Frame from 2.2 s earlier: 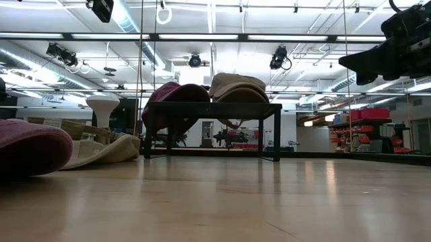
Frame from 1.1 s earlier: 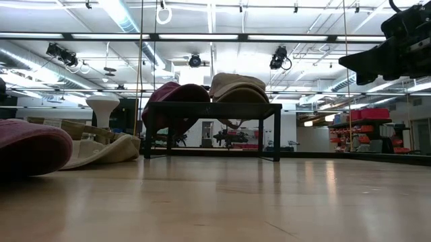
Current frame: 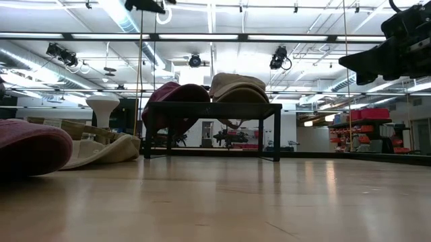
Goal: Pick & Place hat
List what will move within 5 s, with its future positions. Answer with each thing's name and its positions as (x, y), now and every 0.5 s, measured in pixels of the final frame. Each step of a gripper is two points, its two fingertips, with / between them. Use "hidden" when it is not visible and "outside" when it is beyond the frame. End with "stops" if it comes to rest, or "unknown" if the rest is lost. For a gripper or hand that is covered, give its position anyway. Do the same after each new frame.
maroon baseball cap: (174, 106) (174, 106) (174, 106) (174, 106) (174, 106) (174, 106) (174, 106) (173, 106) (172, 97) (172, 83) (175, 84)
robot's left gripper: (164, 9)/outside (165, 41)/(176, 35) (161, 60)/(171, 57) (162, 78)/(172, 74) (168, 77)/(177, 70) (170, 88)/(179, 81) (172, 89)/(177, 85) (173, 88)/(174, 87) (173, 88)/(173, 88) (178, 65)/(178, 65) (180, 56)/(180, 56)

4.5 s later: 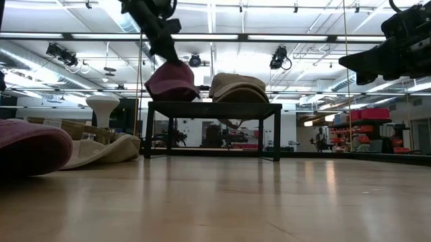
maroon baseball cap: (172, 83) (175, 84) (177, 86) (180, 86) (183, 88) stops
robot's left gripper: (178, 65)/(178, 65) (180, 56)/(180, 56) (180, 59)/(180, 59) (183, 69)/(183, 69) (189, 70)/(189, 70) (195, 73)/(195, 73) (194, 74)/(194, 74) (190, 73)/(192, 71) (174, 58)/(176, 55) (160, 48)/(159, 40) (154, 48)/(150, 39)

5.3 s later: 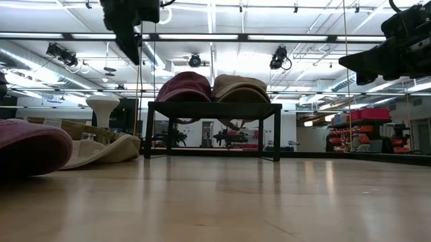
tan baseball cap: (86, 144) (86, 144) (86, 144) (86, 144) (86, 144) (86, 144) (86, 144) (86, 144) (90, 145) (95, 146) (100, 137)
robot's left gripper: (140, 62)/(138, 52) (118, 87)/(117, 77) (120, 100)/(128, 91) (115, 98)/(130, 88) (108, 112)/(131, 105) (129, 119)/(153, 113) (127, 126)/(151, 125) (114, 143)/(139, 146) (114, 148)/(131, 151) (112, 148)/(120, 150) (106, 136)/(109, 136)

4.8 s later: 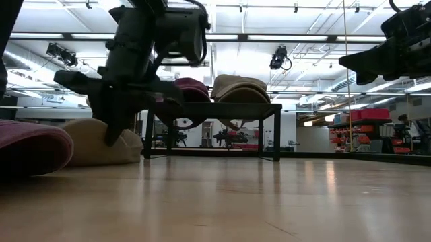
tan baseball cap: (93, 143) (111, 128) (166, 105) (195, 88) (206, 69) (216, 48) (268, 15) (262, 13) (254, 25) (260, 37) (253, 42)
robot's left gripper: (106, 145)/(112, 146) (122, 117)/(123, 117) (183, 67)/(185, 66) (206, 48)/(207, 47) (189, 13)/(190, 12) outside outside outside outside (242, 10)/(242, 9) (238, 3)/(238, 2)

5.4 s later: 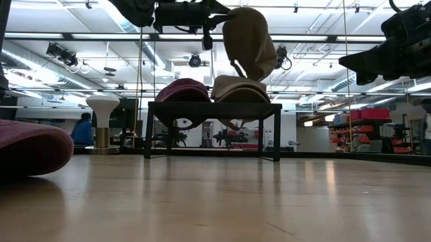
tan baseball cap: (249, 46) (246, 48) (244, 52) (244, 58) (243, 62) (240, 65) (238, 65) (241, 59) (243, 53) (244, 56) (246, 60)
robot's left gripper: (235, 13)/(235, 11) (234, 17)/(234, 15) (233, 25)/(233, 23) (233, 28)/(233, 25) (233, 41)/(233, 36) (232, 47)/(234, 33) (230, 55)/(234, 42) (234, 43)/(236, 33) (236, 27)/(236, 27) (237, 24)/(237, 23) (241, 35)/(241, 34)

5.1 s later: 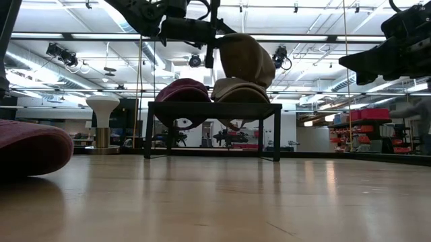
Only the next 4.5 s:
tan baseball cap: (246, 61) (245, 62) (244, 68) (242, 69) (244, 67) (243, 69) (239, 73) (234, 78) stops
robot's left gripper: (241, 37)/(241, 35) (242, 36)/(242, 35) (240, 52)/(242, 45) (238, 57)/(242, 41) (235, 53)/(240, 38) (221, 57)/(228, 46) (209, 60)/(218, 52) (201, 65)/(210, 61) (222, 26)/(228, 21) (233, 50)/(239, 47)

